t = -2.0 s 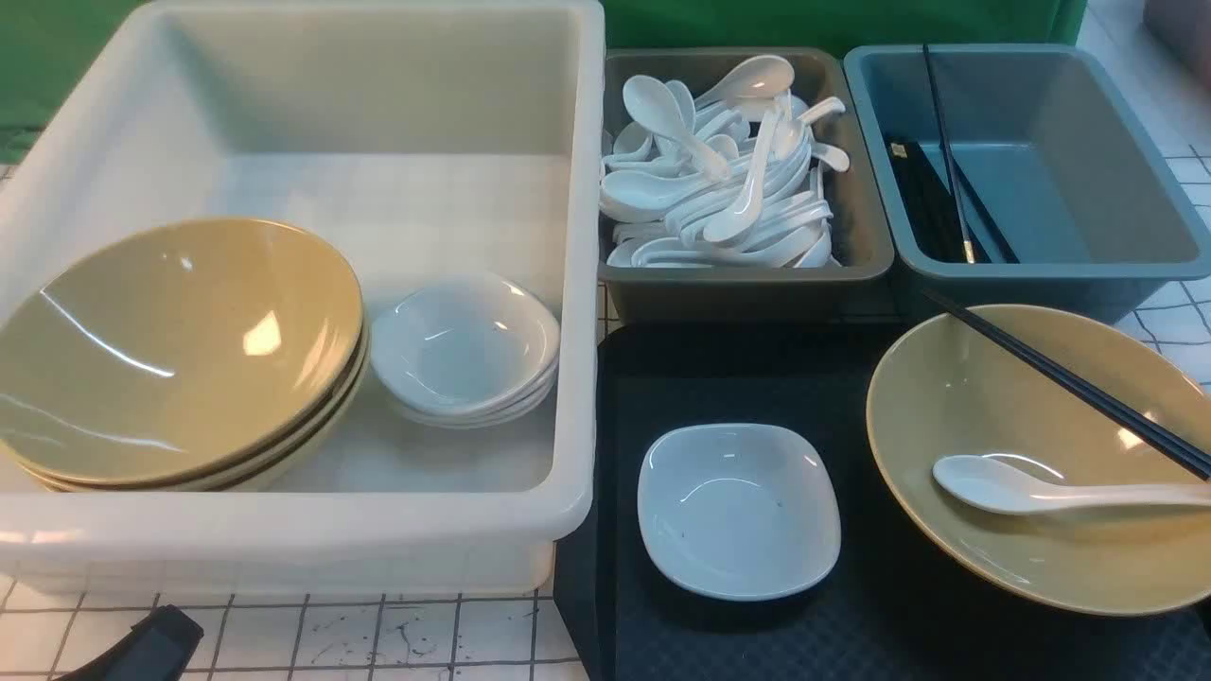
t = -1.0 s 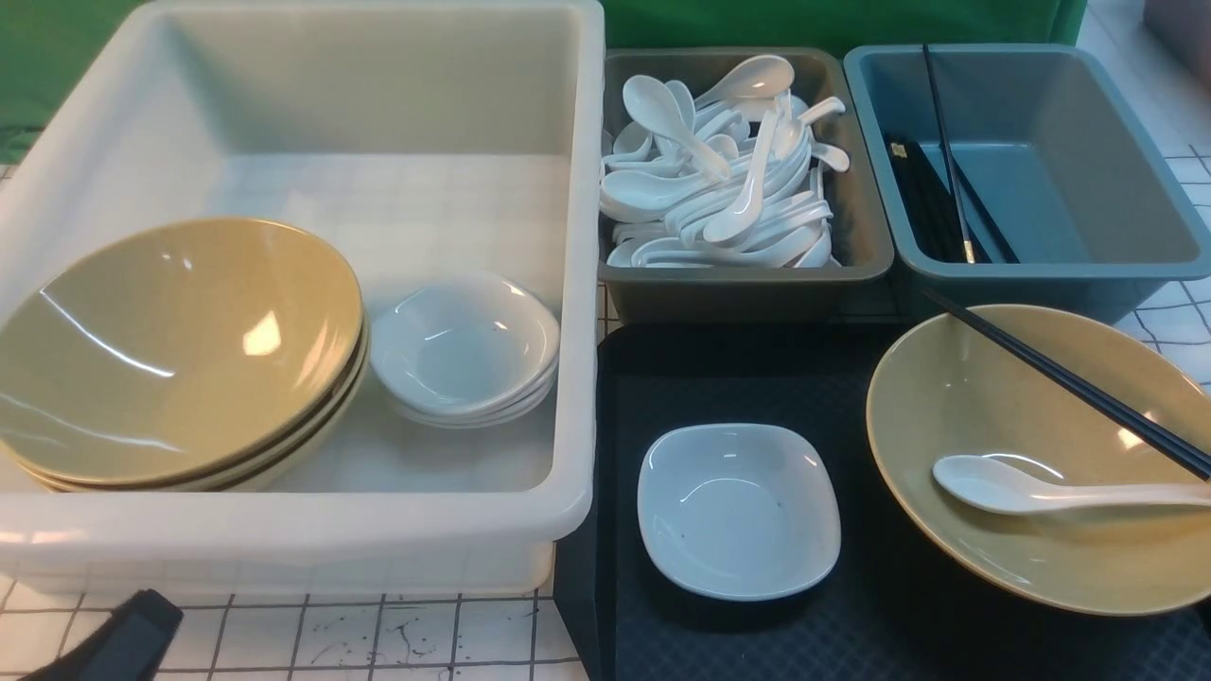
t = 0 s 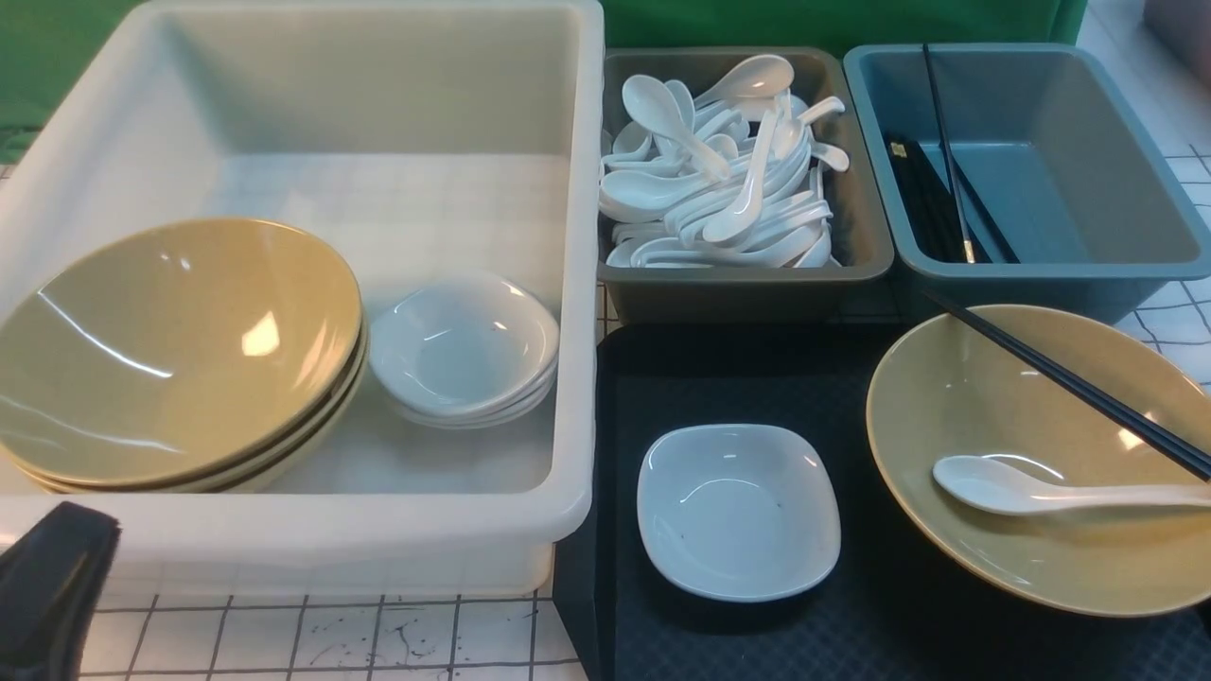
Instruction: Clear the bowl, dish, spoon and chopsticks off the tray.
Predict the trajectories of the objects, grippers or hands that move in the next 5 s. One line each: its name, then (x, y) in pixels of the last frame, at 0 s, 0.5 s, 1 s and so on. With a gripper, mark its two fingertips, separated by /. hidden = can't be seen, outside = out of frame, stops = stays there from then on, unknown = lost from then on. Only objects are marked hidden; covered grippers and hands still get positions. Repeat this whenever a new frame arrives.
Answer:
small white dish: (738, 511) (738, 511) (738, 511) (738, 511) (733, 504) (730, 498) (734, 501) (817, 473) (536, 185) (485, 241) (435, 297)
robot's left gripper: (97, 524)/(97, 524) (271, 553)/(271, 553) (526, 571)/(526, 571) (768, 525)/(768, 525) (750, 523)/(787, 595) (753, 509)/(778, 575) (807, 566)/(810, 571) (883, 545)/(885, 548) (594, 259)/(596, 262) (484, 303)/(485, 306) (491, 332)/(492, 334)

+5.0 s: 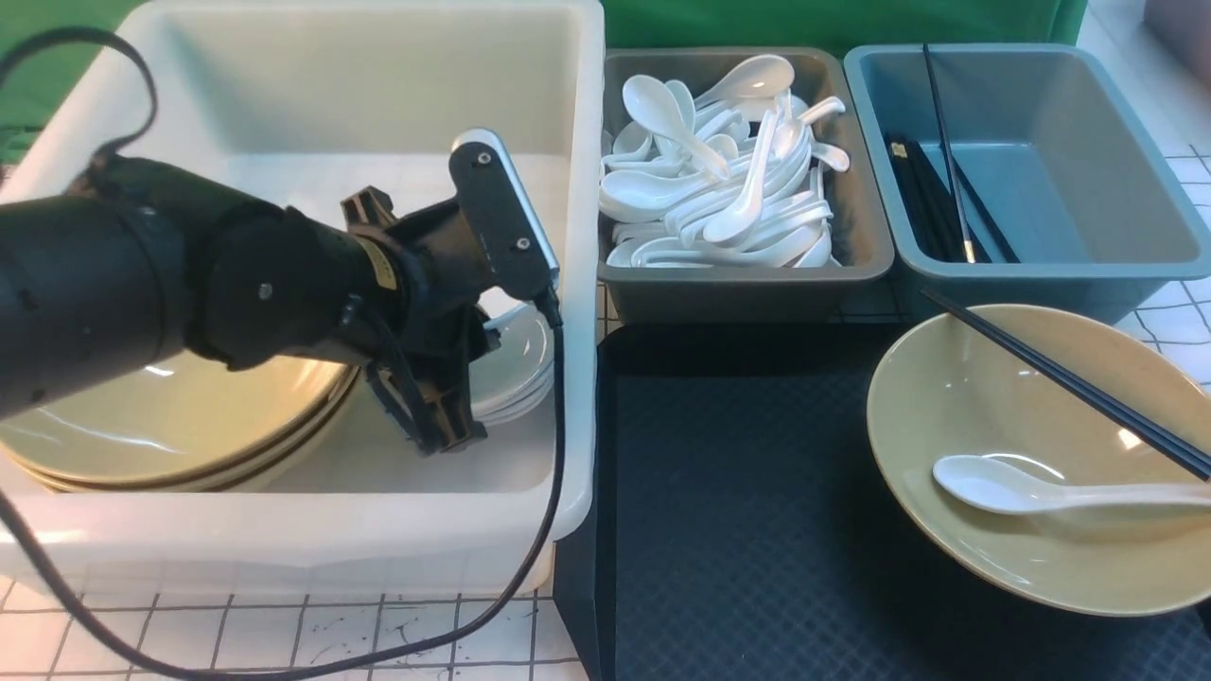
small white dish: (435, 297) (434, 302) (433, 306) (434, 313) (447, 325) (459, 338) stops
robot's left gripper: (491, 332)/(492, 334) (537, 322)/(538, 324) (521, 343)/(522, 345) (490, 338)/(492, 339) (484, 330)/(510, 354) (489, 274)/(552, 326) (442, 308)/(442, 308) (304, 641)/(304, 641) (315, 679)/(315, 679) stops
robot's right gripper: outside outside outside outside outside outside outside (1094, 414)/(1122, 390) (1123, 406)/(1176, 362) (1082, 429)/(1130, 381) (1096, 459)/(1125, 427)

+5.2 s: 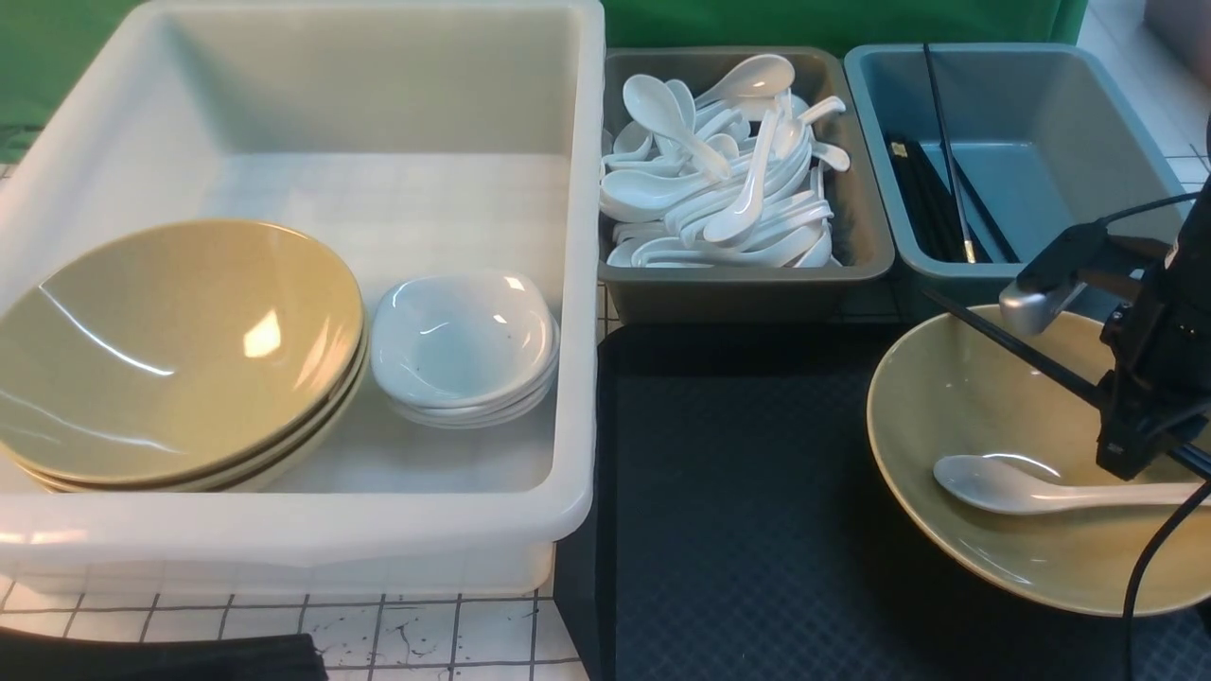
pair of black chopsticks: (1082, 388) (1075, 255) (1069, 121) (995, 132) (984, 185) (995, 208) stops
white soup spoon: (1071, 488) (1071, 488) (1071, 488) (1071, 488) (1071, 488) (1071, 488) (1071, 488) (1071, 488) (1084, 438) (960, 271) (732, 76)
robot's left gripper: outside (297, 613)/(297, 613) (327, 320)/(327, 320) (358, 338)/(358, 338) (367, 354)/(368, 354) (427, 504)/(427, 504) (438, 568)/(438, 569) (445, 597)/(445, 597) (447, 603)/(447, 603) (412, 469)/(412, 469) (336, 304)/(337, 304)
robot's right gripper: (1114, 462)/(1124, 450) (1149, 390)/(1161, 381) (1052, 145)/(1065, 144) (979, 158)/(991, 159) (958, 166)/(1019, 168) (1095, 141)/(1106, 138) (1189, 526)/(1206, 456) (1113, 549)/(1119, 475) (1128, 511)/(1130, 495) (987, 211)/(1002, 201) (746, 131)/(764, 124)

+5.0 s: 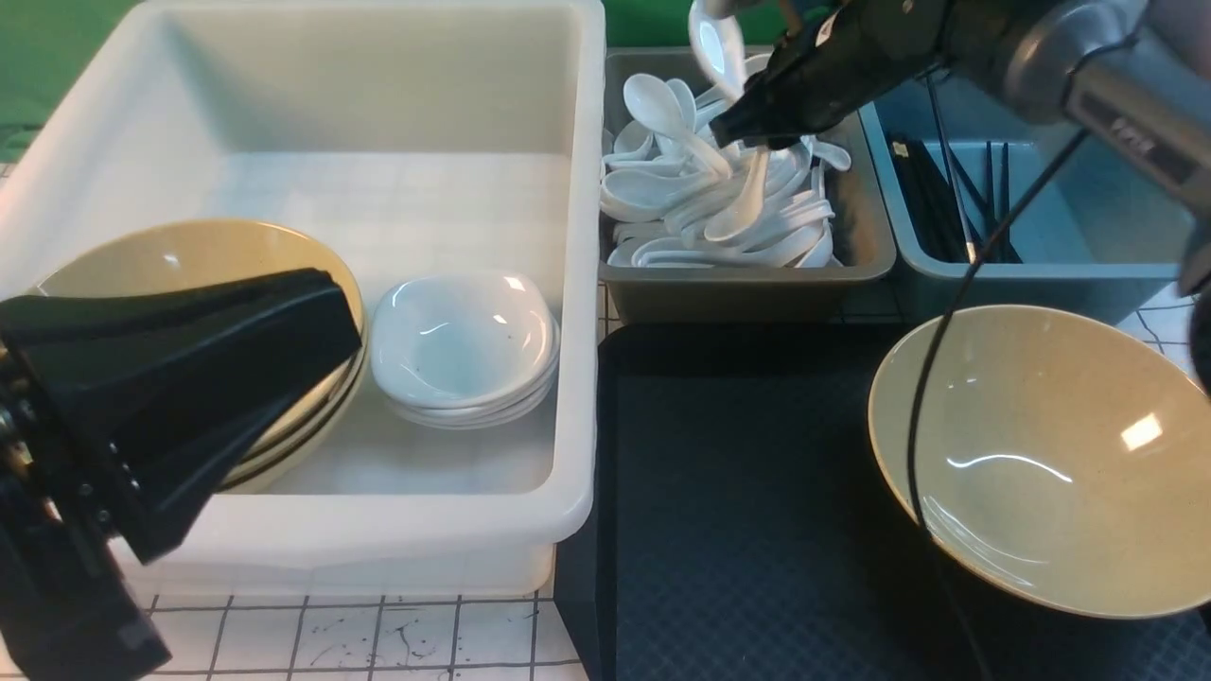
white soup spoon: (732, 76) (727, 114) (727, 114) (727, 114) (727, 114) (727, 114) hidden hidden (727, 114) (727, 114) hidden
large tan bowl: (1062, 460) (1062, 460) (1062, 460) (1062, 460) (1056, 439) (956, 363) (467, 228) (163, 189) (153, 281) (163, 328) (167, 331)
robot's left gripper: (336, 304)/(337, 304) (345, 344)/(345, 344) (349, 482)/(349, 482) (348, 479)/(348, 479) (349, 500)/(349, 500) (337, 499)/(337, 500) outside outside outside outside outside
robot's right gripper: (746, 131)/(764, 124) (769, 150)/(829, 128) (943, 215)/(949, 212) (888, 568)/(939, 505) (906, 558)/(927, 524) (864, 474)/(869, 465) (381, 230)/(381, 217) (238, 375)/(236, 366) (230, 386)/(227, 370) (210, 410)/(196, 323) (317, 256)/(338, 206)

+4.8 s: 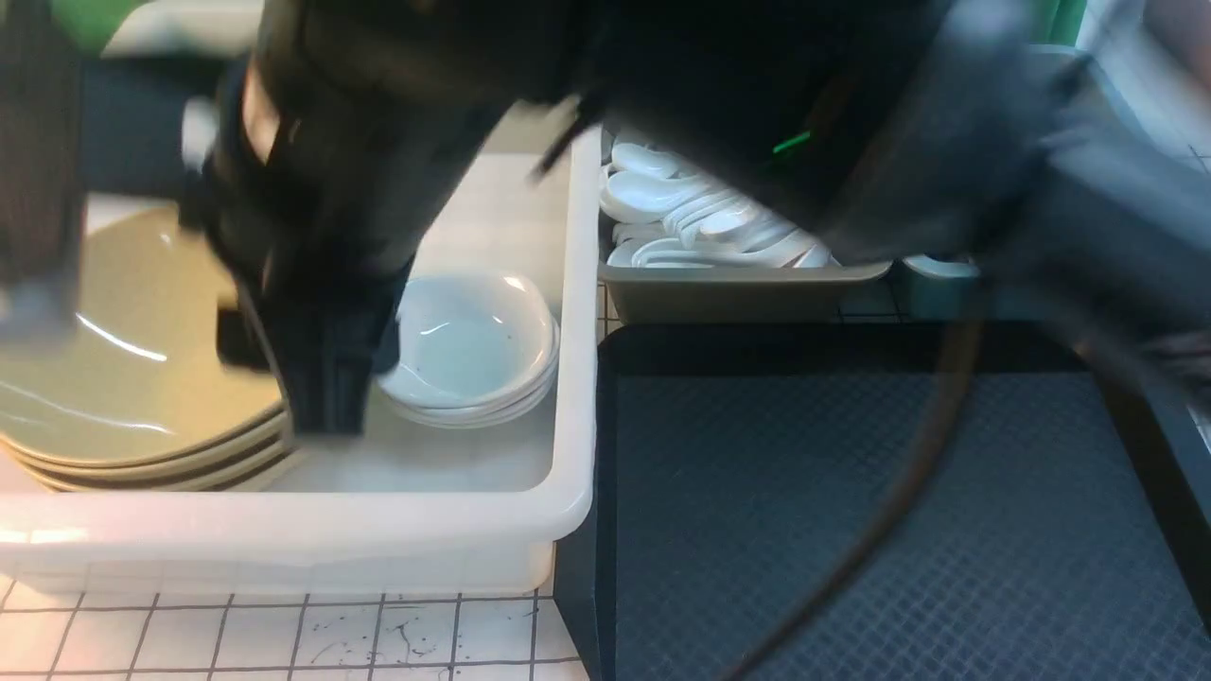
robot's left gripper: outside outside (158, 564)/(158, 564) (254, 642)/(254, 642) (272, 672)/(273, 672) (273, 673)/(273, 673) (273, 673)/(273, 673) (248, 647)/(248, 647) (95, 609)/(95, 609) (117, 618)/(117, 618) (117, 618)/(117, 618)
robot's right gripper: (272, 364)/(280, 267) (671, 414)/(675, 408) (886, 532)/(889, 525) (971, 412)/(975, 407) outside outside stops

